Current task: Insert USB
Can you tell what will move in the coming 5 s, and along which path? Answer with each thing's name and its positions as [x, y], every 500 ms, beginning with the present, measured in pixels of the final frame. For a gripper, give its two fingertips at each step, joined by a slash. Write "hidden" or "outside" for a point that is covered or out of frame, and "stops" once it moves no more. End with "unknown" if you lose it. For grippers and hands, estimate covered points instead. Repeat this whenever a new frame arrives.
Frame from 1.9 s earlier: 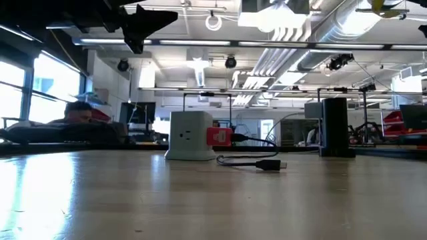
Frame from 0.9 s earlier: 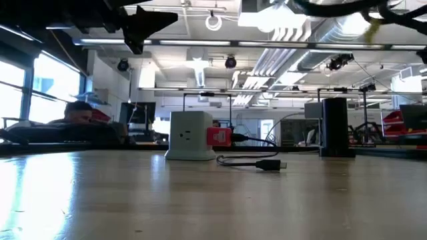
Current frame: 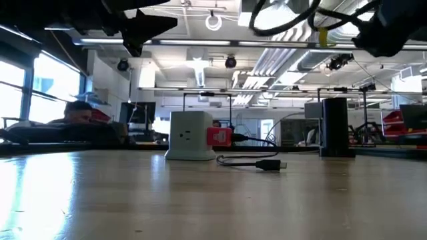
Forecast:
left gripper: [177, 21]/[169, 0] [176, 24]/[168, 0] [176, 24]/[168, 0] [176, 24]/[168, 0] [176, 24]/[168, 0] [176, 24]/[168, 0] [176, 24]/[168, 0] [176, 24]/[168, 0] [175, 24]/[167, 1] [168, 19]/[160, 2] [145, 8]/[135, 5]
right gripper: outside [391, 107]/[408, 103] [317, 116]/[336, 117] [295, 97]/[306, 96] [302, 26]/[318, 24] [320, 27]/[332, 8] [323, 36]/[341, 17] [335, 27]/[355, 8] [334, 42]/[353, 23] [330, 63]/[346, 46] [330, 63]/[346, 46]

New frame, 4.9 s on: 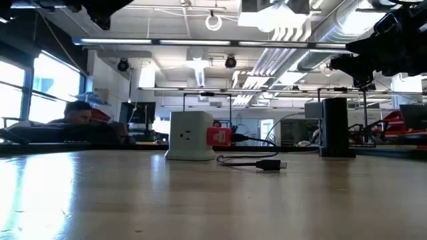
left gripper: [144, 0]/[133, 0] [146, 40]/[143, 27] [136, 52]/[132, 41] [126, 64]/[122, 55] [118, 66]/[115, 56] [112, 56]/[102, 46] [112, 54]/[101, 44] [113, 56]/[102, 46] stops

